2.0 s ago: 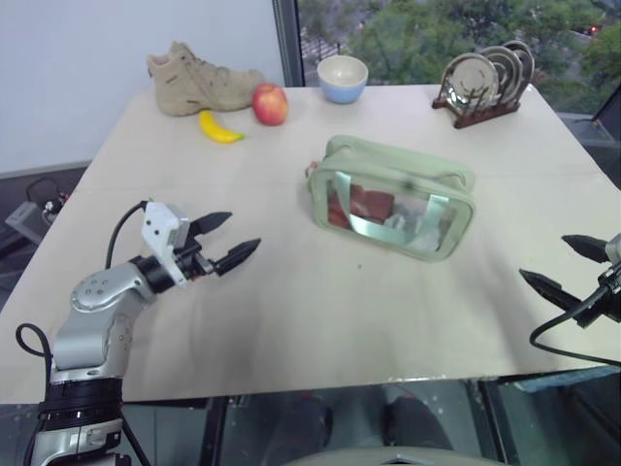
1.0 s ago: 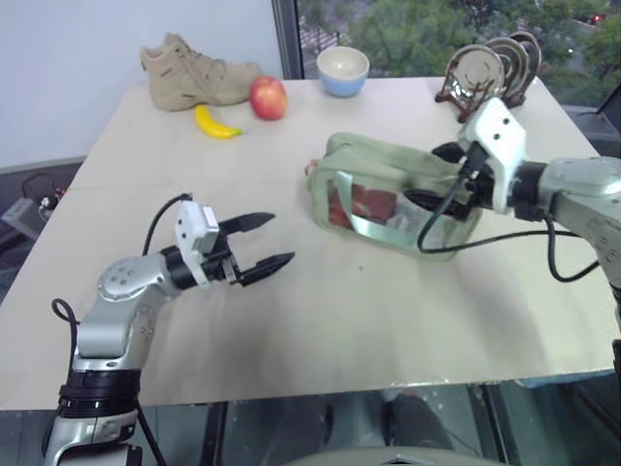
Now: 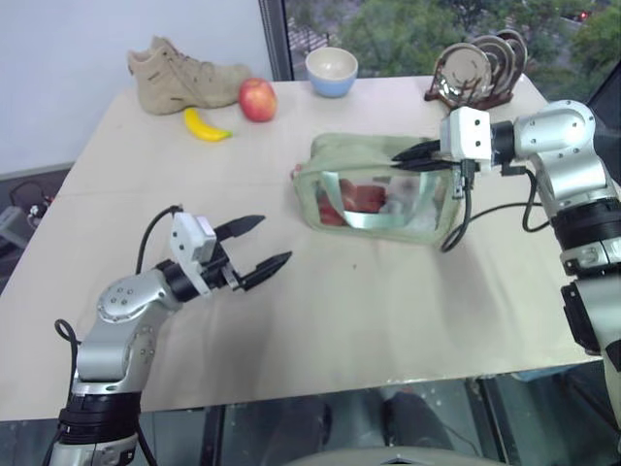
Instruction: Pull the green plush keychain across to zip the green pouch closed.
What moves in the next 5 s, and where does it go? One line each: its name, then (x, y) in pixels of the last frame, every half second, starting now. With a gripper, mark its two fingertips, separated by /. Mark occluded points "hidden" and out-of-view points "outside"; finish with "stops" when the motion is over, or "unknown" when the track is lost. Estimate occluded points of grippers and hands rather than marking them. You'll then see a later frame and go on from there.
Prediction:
green plush keychain: (301, 177) (302, 179) (302, 182) (303, 183) (303, 182) (303, 180) (303, 183) (303, 185) (303, 183) (304, 172) (311, 134)
left gripper: (265, 217)/(292, 252) (277, 208)/(306, 239) (289, 199)/(320, 226) (297, 193)/(326, 217) (303, 199)/(323, 215) (303, 196)/(322, 209) (302, 198)/(316, 208) (302, 201)/(309, 206) (302, 197)/(306, 199) (301, 184)/(305, 187) (296, 148)/(299, 152)
right gripper: (391, 159)/(390, 166) (394, 162)/(394, 168) (398, 165)/(397, 171) (399, 167)/(399, 173) (401, 168)/(401, 174) (401, 168)/(401, 174) stops

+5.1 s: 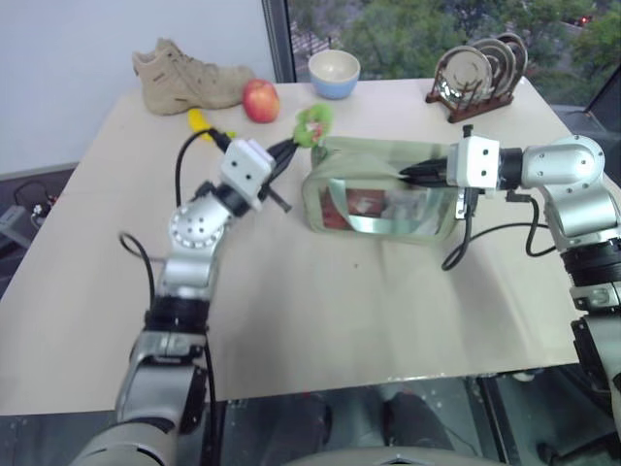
green plush keychain: (313, 125) (341, 192) (343, 192) (342, 192) (342, 193) (345, 191) (344, 190) hidden hidden hidden (353, 153)
left gripper: (295, 140)/(298, 144) (335, 120)/(346, 149) (282, 181)/(296, 198) (297, 192)/(314, 209) (297, 190)/(310, 204) (303, 196)/(308, 199) (302, 198)/(307, 201) (301, 198)/(306, 201) (301, 199)/(306, 202) (302, 198)/(307, 201) (304, 191)/(309, 194)
right gripper: (399, 173)/(399, 179) (395, 172)/(395, 178) (395, 173)/(395, 179) (393, 175)/(393, 181) (395, 176)/(394, 185) (393, 142)/(387, 169) (357, 132)/(354, 163) (342, 167)/(347, 190) (346, 177)/(352, 191) (344, 180)/(349, 189) (354, 151)/(352, 155)

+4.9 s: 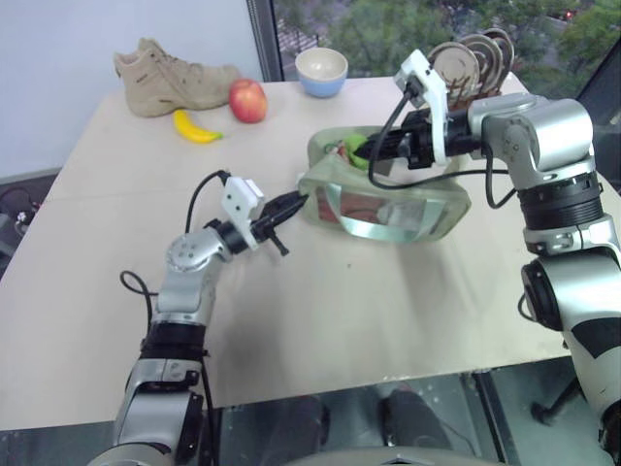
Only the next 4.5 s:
green pouch with clear window: (384, 184) (382, 186) (387, 183) (383, 182) (383, 179) (379, 177) (380, 169) (383, 179) stops
green plush keychain: (353, 151) (350, 160) (378, 139) (420, 138) (435, 128) (418, 127) (439, 108) (464, 133) (465, 167) (466, 202)
right gripper: (356, 149)/(354, 153) (346, 159)/(345, 163) (376, 129)/(376, 133) (429, 130)/(429, 134) (456, 115)/(455, 118) (434, 114)/(434, 118) (447, 99)/(446, 104) (482, 136)/(482, 141) (474, 168)/(473, 173) (466, 200)/(465, 205)

